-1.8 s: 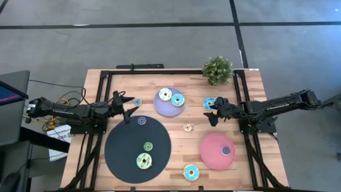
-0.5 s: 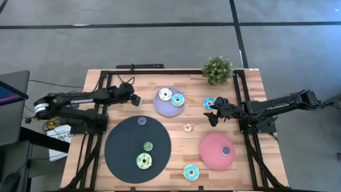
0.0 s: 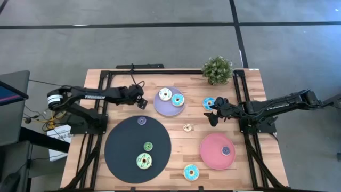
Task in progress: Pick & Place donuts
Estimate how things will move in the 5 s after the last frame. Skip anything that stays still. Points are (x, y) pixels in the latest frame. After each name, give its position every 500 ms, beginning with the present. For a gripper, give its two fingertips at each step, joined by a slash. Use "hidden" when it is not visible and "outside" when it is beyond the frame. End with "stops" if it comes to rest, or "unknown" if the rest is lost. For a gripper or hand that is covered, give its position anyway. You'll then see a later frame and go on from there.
small teal donut: hidden hidden hidden hidden hidden hidden hidden hidden hidden (153, 100) (170, 107)
robot's left gripper: (136, 98)/(143, 101) (136, 100)/(143, 103) (134, 101)/(141, 105) (135, 101)/(142, 105) (135, 101)/(142, 105) (135, 101)/(142, 105) (136, 102)/(142, 105) (136, 102)/(142, 105) (138, 100)/(143, 103) (147, 97)/(152, 101) (167, 101)/(171, 108)

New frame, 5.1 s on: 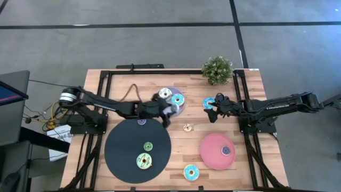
small teal donut: (174, 108) (203, 134) (215, 142) stops
robot's left gripper: (173, 105)/(176, 112) (204, 130)/(203, 138) (216, 142)/(213, 149) (217, 138)/(215, 145) (217, 137)/(215, 144) (217, 136)/(214, 147) (211, 137)/(208, 145) (195, 140)/(195, 141) (185, 133)/(185, 133) (155, 111)/(155, 111) (141, 104)/(141, 104)
robot's right gripper: (204, 110)/(210, 104) (206, 101)/(213, 97) (206, 102)/(212, 98) (205, 102)/(211, 98) (205, 102)/(211, 98) (205, 102)/(211, 98) (205, 102)/(212, 98) (204, 104)/(210, 100) (203, 107)/(208, 102) (200, 104)/(205, 99) (212, 106)/(220, 102)

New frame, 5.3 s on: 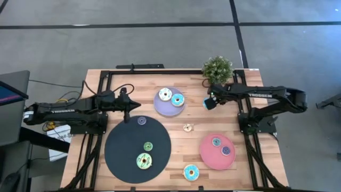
large blue donut with white drizzle: (209, 103) (209, 103) (209, 103) (206, 103) (188, 98) (169, 99) (165, 105) stops
robot's right gripper: (211, 103)/(219, 100) (207, 104)/(215, 100) (208, 104)/(213, 101) (207, 104)/(211, 101) (187, 97)/(190, 94) (169, 100)/(171, 95) (166, 105)/(168, 101) (167, 105)/(169, 101) (167, 106)/(170, 100) (168, 107)/(171, 101) (169, 108)/(172, 103)

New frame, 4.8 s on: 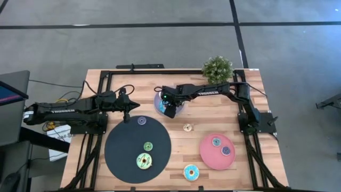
robot's left gripper: (140, 105)/(140, 105) (140, 105)/(140, 105) (142, 104)/(142, 106) (143, 98)/(145, 104) (144, 105)/(147, 110) (145, 111)/(149, 118) (140, 114)/(147, 119) (138, 117)/(145, 123) (139, 118)/(146, 123) (139, 119)/(145, 123) (154, 110)/(159, 115)
robot's right gripper: (169, 109)/(172, 103) (171, 102)/(173, 97) (197, 109)/(199, 106) (210, 114)/(211, 113) stops

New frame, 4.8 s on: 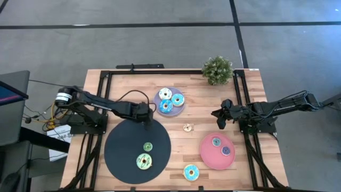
small purple donut: hidden (170, 114) hidden (209, 144) (210, 145) stops
robot's left gripper: (143, 116)/(148, 120) (179, 111)/(181, 119) (202, 125)/(202, 133) (211, 137)/(209, 145) (211, 140)/(209, 148) (210, 141)/(209, 149) (211, 136)/(210, 147) (194, 126)/(194, 133) (173, 124)/(173, 124) (147, 111)/(147, 111) (140, 111)/(140, 111)
robot's right gripper: (212, 114)/(212, 113) (211, 113)/(212, 113) (212, 108)/(213, 107) (213, 107)/(214, 106) (213, 106)/(213, 106) (213, 106)/(213, 106) (213, 106)/(213, 106) (213, 106)/(213, 106) (213, 106)/(213, 106) (203, 105)/(206, 101) (189, 114)/(195, 106)

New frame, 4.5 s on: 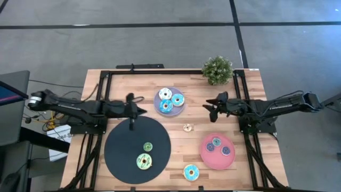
small cream donut: (188, 127) (188, 127) (188, 127) (188, 127) hidden hidden hidden hidden hidden hidden (223, 159)
robot's left gripper: (147, 111)/(147, 111) (140, 111)/(140, 111) (138, 112)/(138, 112) (139, 112)/(139, 112) (139, 112)/(139, 112) (139, 112)/(139, 112) (139, 112)/(139, 112) (139, 112)/(139, 112) (139, 112)/(139, 112) (139, 112)/(139, 112) (139, 115)/(139, 115)
robot's right gripper: (203, 105)/(206, 101) (189, 114)/(195, 106) (186, 127)/(191, 119) (184, 131)/(189, 122) (185, 131)/(190, 124) (188, 130)/(191, 125) (200, 141)/(204, 135) (212, 160)/(218, 156) (217, 162)/(223, 159) (218, 161)/(226, 157) (218, 158)/(225, 153)

